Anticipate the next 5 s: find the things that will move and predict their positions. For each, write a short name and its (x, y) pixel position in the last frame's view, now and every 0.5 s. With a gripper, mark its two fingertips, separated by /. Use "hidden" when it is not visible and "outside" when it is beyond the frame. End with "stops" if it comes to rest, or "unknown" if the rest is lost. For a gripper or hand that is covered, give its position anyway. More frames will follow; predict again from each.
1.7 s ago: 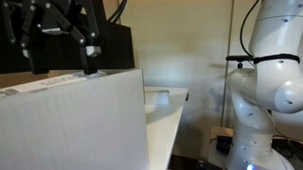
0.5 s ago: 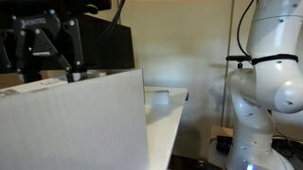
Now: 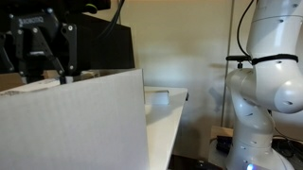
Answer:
white shutter glasses box: (49, 109) (46, 107) (36, 91) (31, 64) (27, 36) (24, 8) (38, 14) (57, 27) (83, 41) (105, 46) (125, 51)
gripper: (44, 98)/(70, 99) (42, 95)/(68, 96) (25, 79)/(52, 82) (3, 48)/(26, 51) outside outside outside (65, 23)/(63, 22) (92, 40)/(89, 42) (112, 42)/(108, 43) (130, 48)/(127, 49)

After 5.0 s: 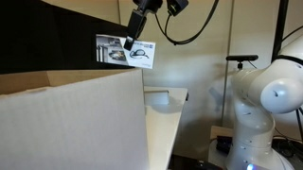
white shutter glasses box: (125, 51) (127, 55) (129, 59) (138, 68) (147, 79) (149, 91) (147, 97) (145, 97) stops
gripper: (130, 48)/(127, 49) (132, 49)/(129, 51) (133, 53)/(129, 56) (141, 60)/(137, 62) (152, 74)/(148, 77) (151, 86)/(148, 90) (149, 91)/(146, 95) stops

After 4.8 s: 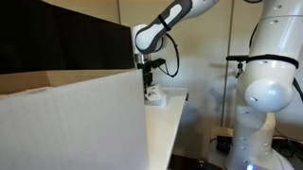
gripper: (149, 90)/(145, 94) (150, 90)/(145, 94) (150, 87)/(143, 92) (153, 86)/(146, 92) (154, 86)/(148, 91) (156, 87)/(151, 92) (156, 87)/(151, 92) (155, 86)/(150, 91) (153, 86)/(150, 91) (136, 69)/(134, 74) (130, 67)/(132, 71)

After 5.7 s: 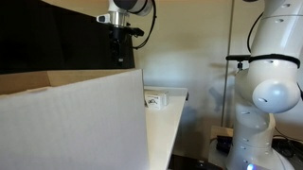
gripper: (115, 62)/(120, 67) (117, 64)/(122, 67) (117, 64)/(122, 67) (117, 64)/(122, 68) (115, 64)/(122, 67) (107, 60)/(116, 64) (75, 53)/(91, 58) (43, 53)/(62, 59) outside/(28, 52) outside outside

